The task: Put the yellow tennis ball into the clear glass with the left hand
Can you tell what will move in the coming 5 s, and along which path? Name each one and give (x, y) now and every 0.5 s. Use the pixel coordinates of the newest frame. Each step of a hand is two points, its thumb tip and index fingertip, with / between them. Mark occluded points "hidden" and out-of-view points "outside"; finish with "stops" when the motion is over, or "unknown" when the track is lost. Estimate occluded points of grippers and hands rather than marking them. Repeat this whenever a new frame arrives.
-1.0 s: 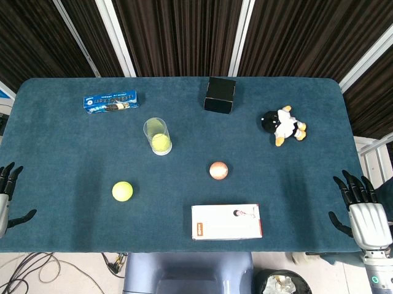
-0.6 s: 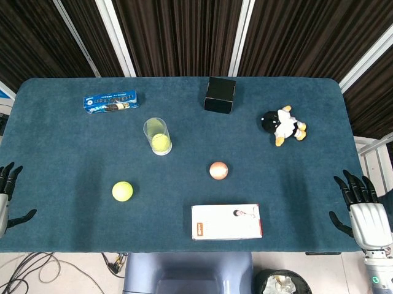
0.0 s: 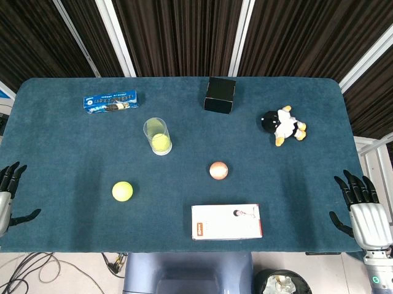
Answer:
yellow tennis ball: (122, 191) (122, 191) (122, 191) (122, 191) (122, 191) (122, 191) (121, 193) (120, 170) (138, 141) (152, 128) (156, 133)
left robot hand: (40, 209)/(26, 165) (66, 203)/(70, 159) (97, 201)/(114, 160) (109, 205)/(127, 169) (114, 206)/(132, 176) (117, 205)/(133, 180) (115, 204)/(130, 181) (117, 182)/(127, 157) (135, 154)/(144, 126) (148, 139)/(157, 111) (151, 139)/(160, 110)
right robot hand: (330, 213)/(335, 176) (331, 213)/(335, 176) (331, 212)/(336, 176) (333, 211)/(337, 176) (333, 211)/(338, 176) (334, 211)/(339, 176) (334, 211)/(340, 176) (334, 211)/(340, 176) (336, 210)/(341, 175) (339, 209)/(345, 174) (342, 208)/(349, 173)

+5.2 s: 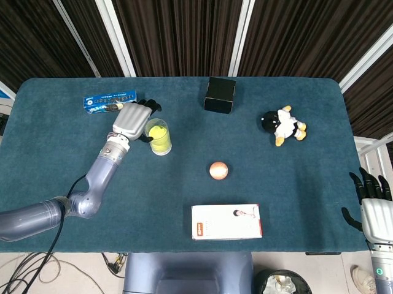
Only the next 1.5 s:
left robot hand: (152, 138)/(161, 109) (139, 138)/(146, 101) (62, 194)/(60, 149) (45, 215)/(43, 170)

